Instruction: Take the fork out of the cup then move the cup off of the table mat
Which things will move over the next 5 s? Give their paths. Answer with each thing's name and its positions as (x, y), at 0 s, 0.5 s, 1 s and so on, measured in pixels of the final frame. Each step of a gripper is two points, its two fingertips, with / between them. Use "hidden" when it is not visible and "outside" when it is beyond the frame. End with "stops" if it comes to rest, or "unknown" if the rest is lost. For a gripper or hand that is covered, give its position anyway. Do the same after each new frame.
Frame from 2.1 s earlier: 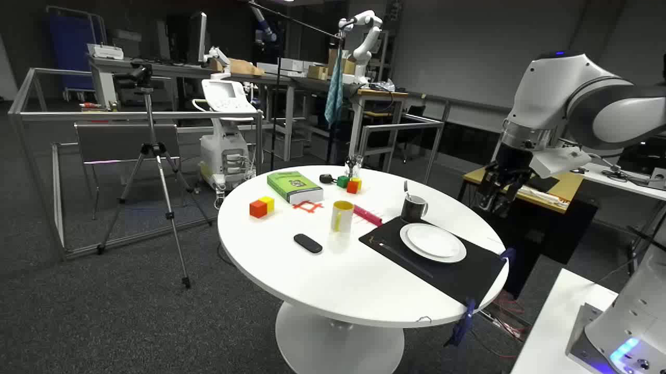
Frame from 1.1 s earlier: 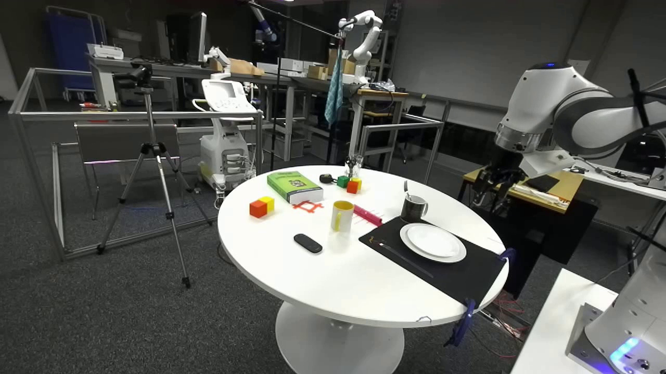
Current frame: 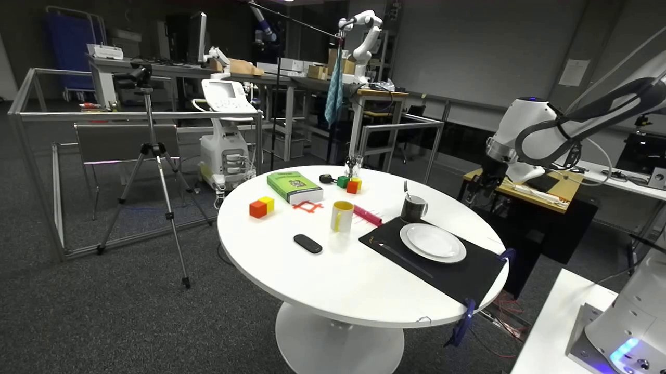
gripper: (484, 196)/(468, 201) (482, 196)/(466, 201) (472, 191)/(457, 195) (458, 191)/(445, 195) (444, 186)/(433, 192) (438, 189)/(428, 195) (430, 191)/(420, 197) (429, 192)/(419, 198) (426, 191)/(415, 196) (425, 196)/(418, 200) (425, 197)/(417, 201)

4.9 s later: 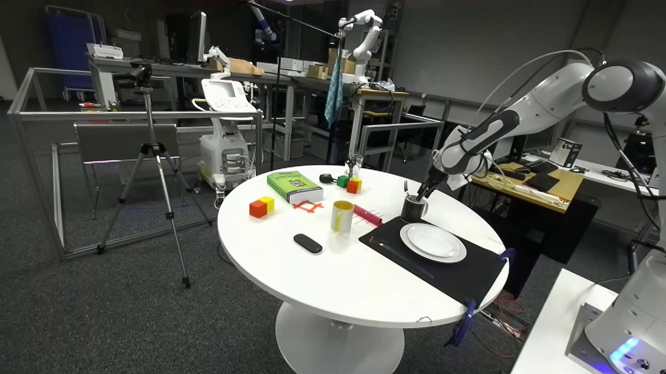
gripper: (425, 197)/(417, 201) (422, 194)/(415, 197) (420, 193)/(413, 196) (416, 196)/(410, 199) (414, 197)/(409, 200) (413, 198)/(408, 201) (411, 199)/(410, 199) (412, 198)/(408, 200) (412, 201)/(409, 202) (410, 200)/(410, 201) (409, 196)/(409, 196)

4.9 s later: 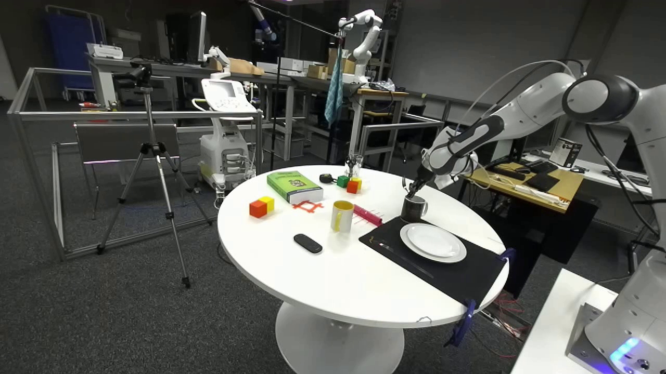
metal fork: (408, 195) (409, 188) (411, 181) (418, 174) (431, 173) (446, 180) (459, 189) (464, 194) (465, 195) (465, 197) (466, 200)
gripper: (409, 197)/(409, 197) (408, 190)/(407, 191) (410, 181)/(409, 181) (415, 170)/(415, 171) (428, 168)/(428, 168) (448, 176)/(447, 176) (459, 187)/(459, 187) (465, 191)/(464, 191) (465, 191)/(464, 192) (465, 191)/(464, 192) (465, 197)/(464, 197)

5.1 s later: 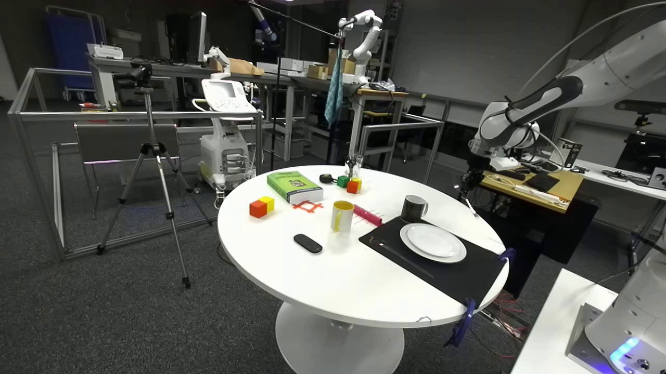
metal fork: (466, 201) (470, 203) (470, 203) (463, 206) (456, 209) (451, 211) (450, 213) (450, 217) (452, 223) (452, 227) (452, 229)
gripper: (465, 198)/(464, 198) (470, 200)/(469, 200) (469, 200)/(469, 200) (463, 204)/(462, 204) (455, 209)/(454, 209) (450, 212)/(450, 212) (450, 214)/(449, 214) (450, 216)/(449, 217) (452, 225)/(451, 225) stops

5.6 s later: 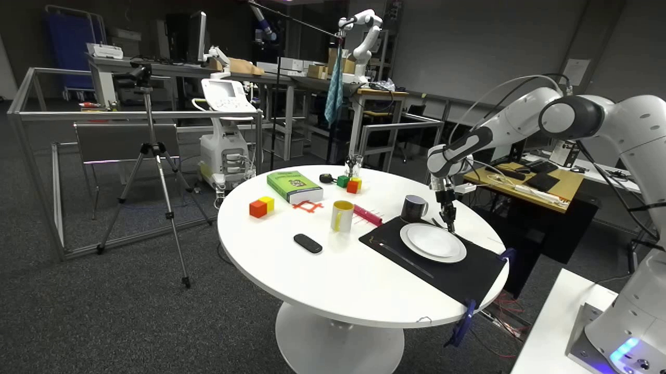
gripper: (452, 232)/(452, 232) (452, 234)/(451, 234) (451, 234)/(451, 235) (453, 232)/(449, 235) (454, 220)/(447, 226) (451, 204)/(444, 209) (446, 196)/(436, 200) (438, 199)/(427, 203) (438, 199)/(427, 204) (438, 202)/(428, 207) (435, 206)/(423, 211)

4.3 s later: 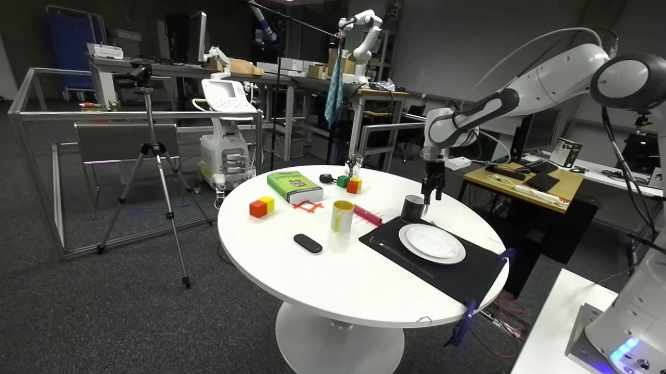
gripper: (438, 200)/(427, 205) (436, 205)/(425, 210) (433, 208)/(421, 212) (431, 210)/(417, 213) (427, 211)/(413, 214) (424, 209)/(410, 212) (420, 207)/(406, 210) (416, 204)/(402, 207) (415, 203)/(400, 206) (418, 201)/(403, 204) (423, 200)/(408, 202)

